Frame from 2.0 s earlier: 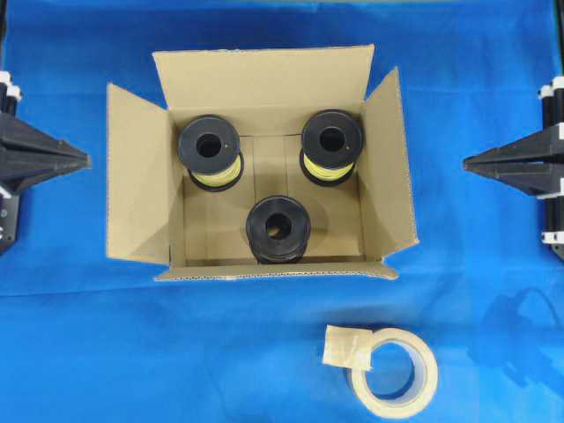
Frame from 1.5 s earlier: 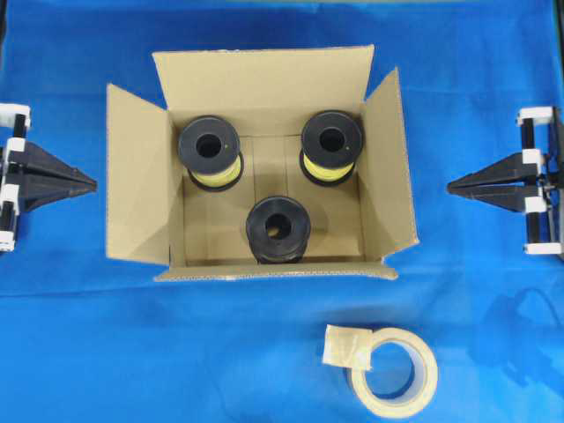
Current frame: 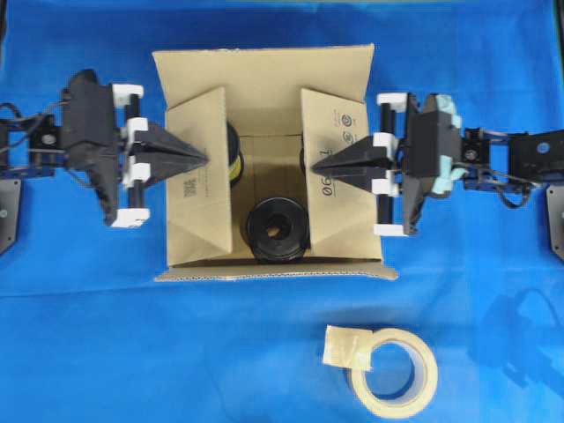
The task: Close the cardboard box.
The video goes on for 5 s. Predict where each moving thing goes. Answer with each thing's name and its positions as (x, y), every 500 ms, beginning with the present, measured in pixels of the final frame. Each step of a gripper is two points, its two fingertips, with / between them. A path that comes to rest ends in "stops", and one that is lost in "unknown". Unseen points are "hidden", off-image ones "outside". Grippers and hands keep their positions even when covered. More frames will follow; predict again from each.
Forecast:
cardboard box: (270, 163) (270, 163) (270, 161) (270, 152) stops
robot's left gripper: (204, 159)/(204, 162) (238, 168)/(238, 171) (278, 150)/(279, 153) (309, 96)/(310, 100) (308, 109)/(308, 112) stops
robot's right gripper: (318, 172)/(318, 165) (315, 180)/(316, 173) (315, 180)/(316, 173) (315, 179)/(315, 173) (315, 179)/(315, 173) (319, 173)/(320, 166) (371, 230)/(369, 221) (389, 320)/(386, 312) (374, 295)/(372, 287) (360, 218)/(360, 211) (355, 222)/(355, 215)

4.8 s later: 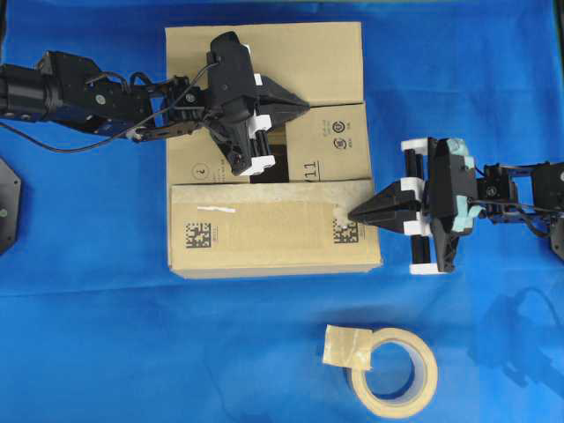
cardboard box: (270, 151) (270, 151) (270, 151) (270, 151) (270, 161) (271, 178) (272, 189) stops
robot's left gripper: (307, 110)/(308, 113) (309, 111)/(310, 115) (288, 22)/(289, 26) outside (280, 10)/(281, 14) (303, 103)/(303, 107) (287, 158)/(287, 162) (263, 178)/(263, 181) (259, 178)/(259, 181) (257, 182)/(257, 185) (220, 186)/(220, 189)
robot's right gripper: (356, 222)/(356, 216) (354, 222)/(354, 215) (353, 221)/(353, 215) (353, 222)/(353, 215) (353, 221)/(353, 215) (353, 220)/(353, 213) (352, 215)/(352, 209) (351, 197)/(351, 191) (351, 180)/(351, 174) stops

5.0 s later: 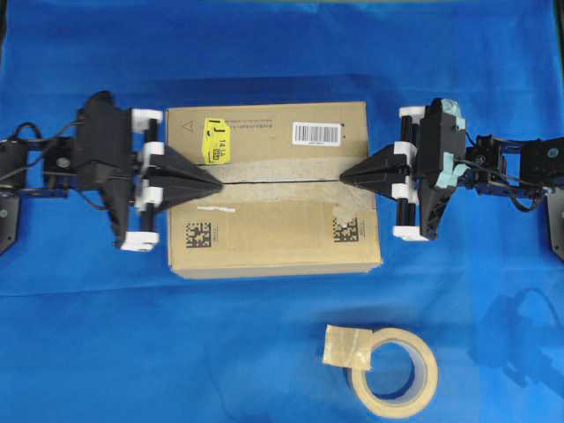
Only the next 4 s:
robot's left gripper: (220, 186)/(220, 189) (197, 192)/(197, 195) (192, 184)/(193, 187) (192, 179)/(192, 182) stops

